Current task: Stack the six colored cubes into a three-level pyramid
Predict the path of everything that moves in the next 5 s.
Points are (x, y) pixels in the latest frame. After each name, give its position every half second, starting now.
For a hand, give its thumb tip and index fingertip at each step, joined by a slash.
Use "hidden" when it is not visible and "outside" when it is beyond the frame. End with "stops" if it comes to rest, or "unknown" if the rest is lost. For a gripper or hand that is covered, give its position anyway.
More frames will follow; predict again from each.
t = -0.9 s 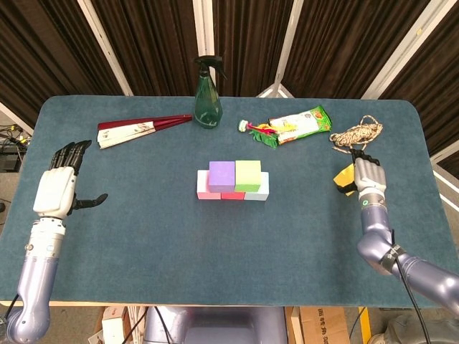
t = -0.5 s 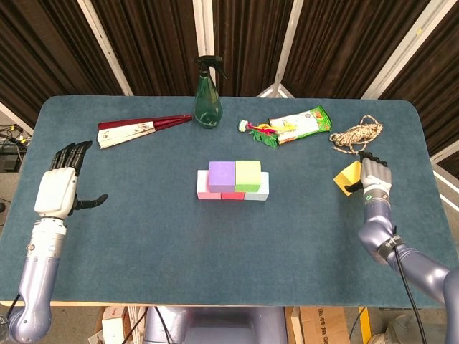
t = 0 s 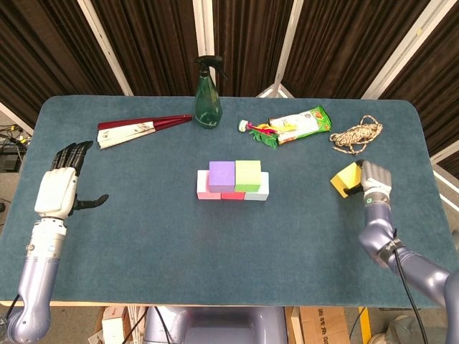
yellow cube: (347, 179) (339, 163) (296, 151) (248, 163) (241, 164) (235, 166) (233, 167) (236, 167) stops
left hand: (108, 196)/(93, 142) (105, 198)/(91, 145) (101, 199)/(90, 145) (99, 194)/(84, 140) (97, 193)/(82, 139) stops
right hand: (344, 190)/(357, 162) (337, 176)/(349, 142) (298, 169)/(299, 127) (252, 180)/(242, 140) (245, 179)/(234, 141) (240, 181)/(227, 144) (238, 181)/(222, 145) (241, 180)/(224, 146) stops

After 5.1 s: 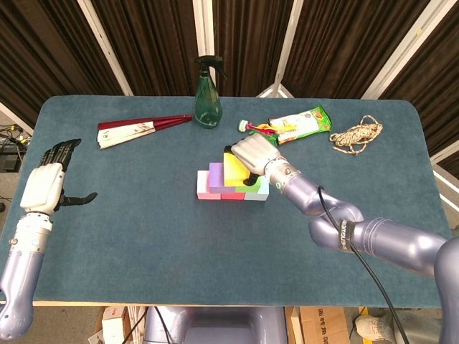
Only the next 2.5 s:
left hand: (96, 193)/(80, 140) (96, 193)/(79, 139) (95, 192)/(79, 138) (95, 193)/(77, 138) (88, 203)/(68, 147) (61, 222)/(34, 170)
right hand: (244, 181)/(225, 149) (245, 181)/(222, 144) (252, 179)/(227, 140) (277, 176)/(260, 131) (333, 190)/(334, 140) (361, 228)/(372, 179)

